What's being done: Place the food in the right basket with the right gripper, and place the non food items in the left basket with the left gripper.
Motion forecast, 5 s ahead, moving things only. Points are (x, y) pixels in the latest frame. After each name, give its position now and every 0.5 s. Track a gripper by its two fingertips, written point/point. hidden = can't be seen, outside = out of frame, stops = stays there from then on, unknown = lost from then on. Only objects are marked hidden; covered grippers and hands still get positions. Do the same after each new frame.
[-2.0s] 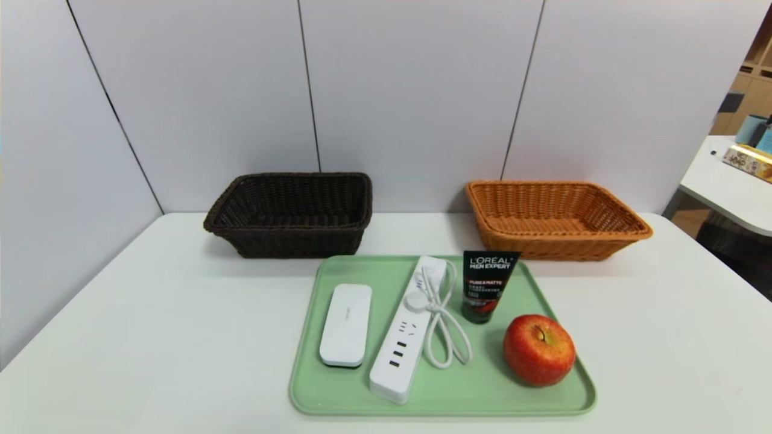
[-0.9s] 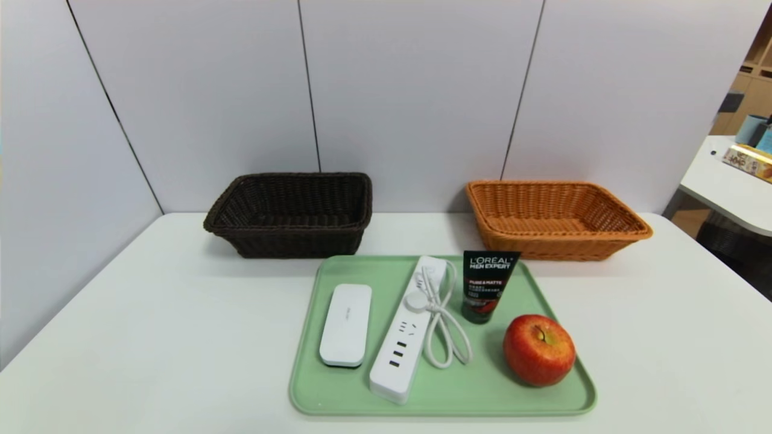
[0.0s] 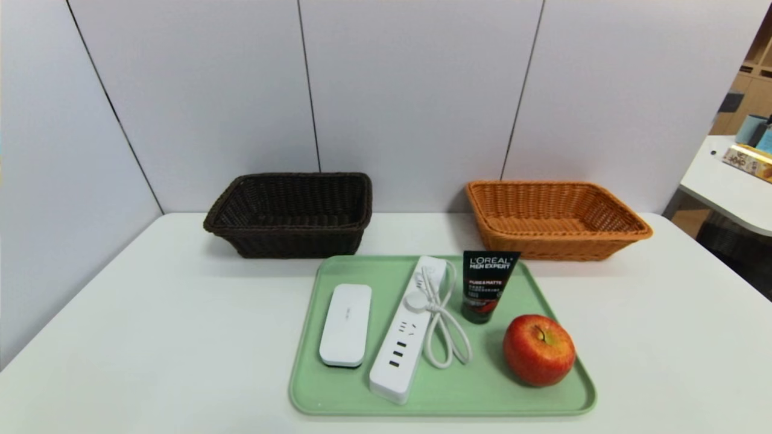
robot's left gripper: outside outside outside (18, 344)/(100, 349) (146, 281)/(208, 288) (236, 288)/(298, 295) (252, 292)/(314, 297) (285, 287)/(350, 295) (308, 287)/(375, 287) (321, 300)/(385, 302) (322, 306)/(384, 309)
robot's right gripper: outside outside outside (717, 323)/outside (629, 293)/(683, 278) (575, 304)/(626, 284) (564, 312)/(614, 289) (550, 306)/(600, 282) (540, 296)/(592, 274) stops

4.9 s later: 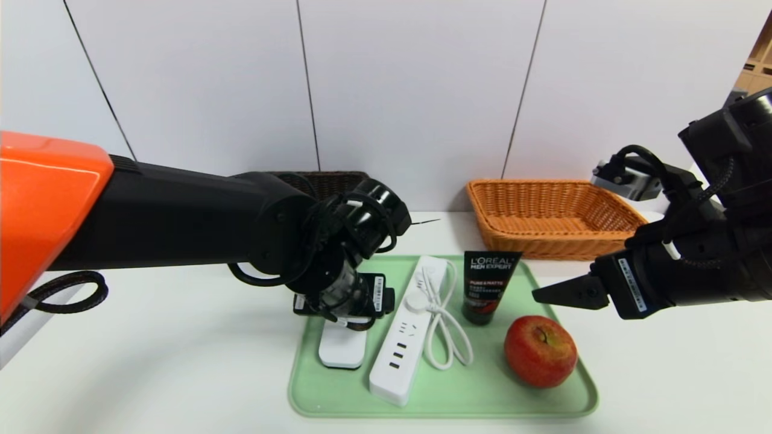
white power bank: (346, 324) (346, 324) (346, 324) (343, 321) (341, 317) (335, 308) (302, 256) (268, 207) (259, 181) (270, 188) (273, 205)
robot's left gripper: (322, 305)/(384, 308) (322, 310)/(383, 312) (320, 313)/(380, 316) (325, 316)/(374, 319) (332, 315)/(367, 317) (323, 295)/(360, 296) (291, 243)/(329, 250) (253, 189)/(284, 205) (258, 166)/(279, 187) (269, 173)/(285, 195) (269, 174)/(290, 203)
robot's right gripper: (541, 299)/(593, 277) (543, 303)/(595, 281) (546, 305)/(598, 283) (547, 305)/(599, 283) (549, 306)/(601, 284) (550, 306)/(603, 283) (550, 305)/(602, 282) (551, 303)/(603, 281) (556, 307)/(608, 285) (552, 313)/(605, 293) (550, 316)/(603, 296)

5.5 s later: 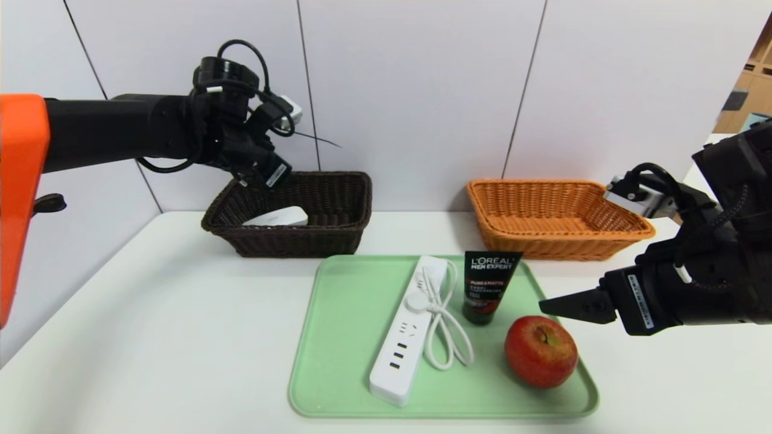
robot's left gripper: (263, 152)/(298, 179) (304, 174)/(358, 186) (348, 206)/(417, 216) (359, 261)/(424, 282) (360, 282)/(422, 304) (363, 295)/(428, 312) (374, 305)/(439, 325) (380, 313)/(444, 335) (379, 309)/(440, 330) (382, 306)/(441, 326) (389, 306)/(440, 323)
robot's right gripper: (548, 309)/(601, 291) (550, 299)/(603, 284) (555, 298)/(609, 284) (565, 297)/(620, 285) (568, 297)/(623, 285) (567, 298)/(622, 286) (568, 301)/(623, 289) stops

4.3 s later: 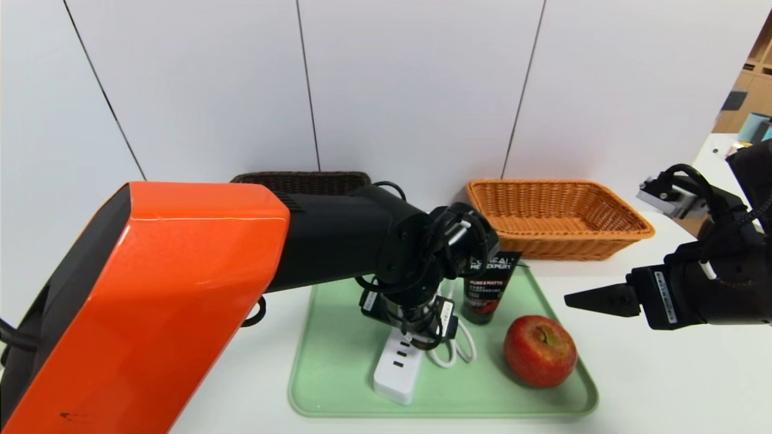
white power strip with cord: (420, 328) (427, 325) (419, 321) (411, 317) (403, 313) (393, 302) (385, 313) (380, 323) stops
robot's left gripper: (380, 308)/(439, 329) (385, 304)/(444, 323) (397, 313)/(428, 323) (392, 312)/(422, 322) (380, 303)/(410, 312) (372, 292)/(403, 301) (386, 288)/(388, 289) (386, 287)/(388, 288) (372, 283)/(400, 292) (372, 267)/(422, 279) (370, 272)/(423, 285)

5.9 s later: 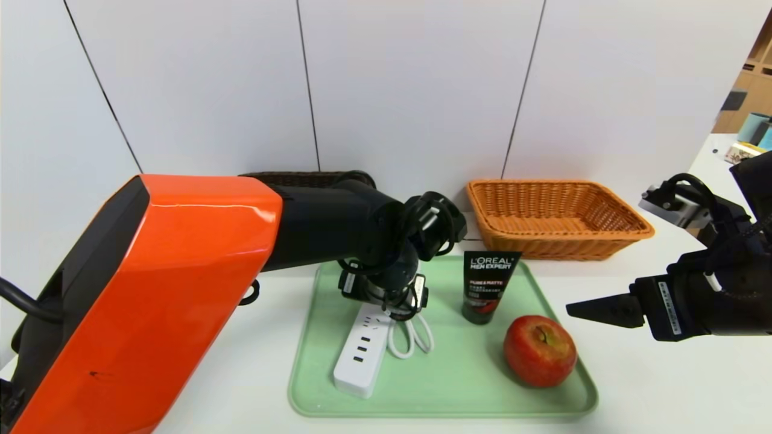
white power strip with cord: (380, 323) (380, 323) (380, 323) (379, 324) (378, 325) (377, 328) (375, 324) (366, 317) (353, 309) (344, 281) (320, 239)
robot's left gripper: (355, 289)/(410, 302) (360, 293)/(415, 305) (359, 296)/(416, 304) (358, 297)/(414, 305) (368, 300)/(404, 305) (370, 300)/(400, 305) (370, 291)/(398, 295) (383, 286)/(385, 286) (382, 272)/(384, 273) (374, 238)/(375, 238) (342, 197)/(344, 197)

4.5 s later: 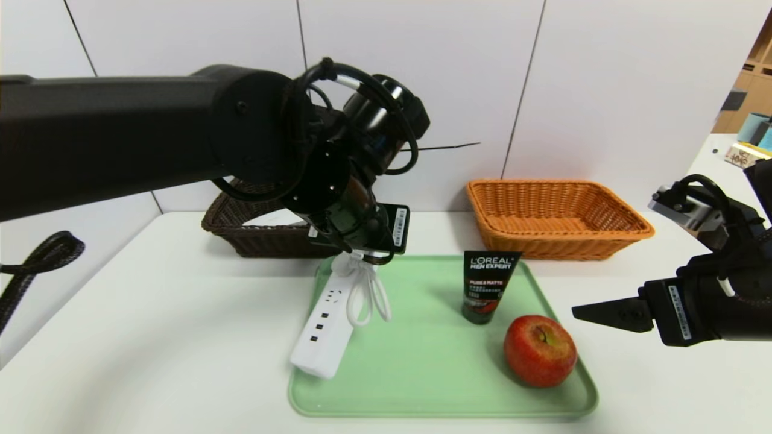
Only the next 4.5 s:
white power strip with cord: (345, 283) (321, 242) (294, 196) (275, 151) (271, 159) (278, 179) (285, 202) (291, 215) stops
robot's left gripper: (374, 240)/(376, 241) (346, 200)/(348, 201) (309, 156)/(310, 157) (298, 132)/(299, 133) (291, 150)/(292, 152) (300, 172)/(301, 173) (302, 180)/(304, 183) (294, 150)/(311, 176) (273, 128)/(313, 150) (301, 155)/(357, 159)
robot's right gripper: (579, 315)/(635, 303) (582, 315)/(637, 302) (584, 319)/(639, 305) (586, 325)/(642, 312) (590, 320)/(645, 307) (590, 319)/(646, 306) (590, 318)/(646, 305) (591, 317)/(646, 304) (592, 314)/(648, 301) (600, 302)/(656, 291)

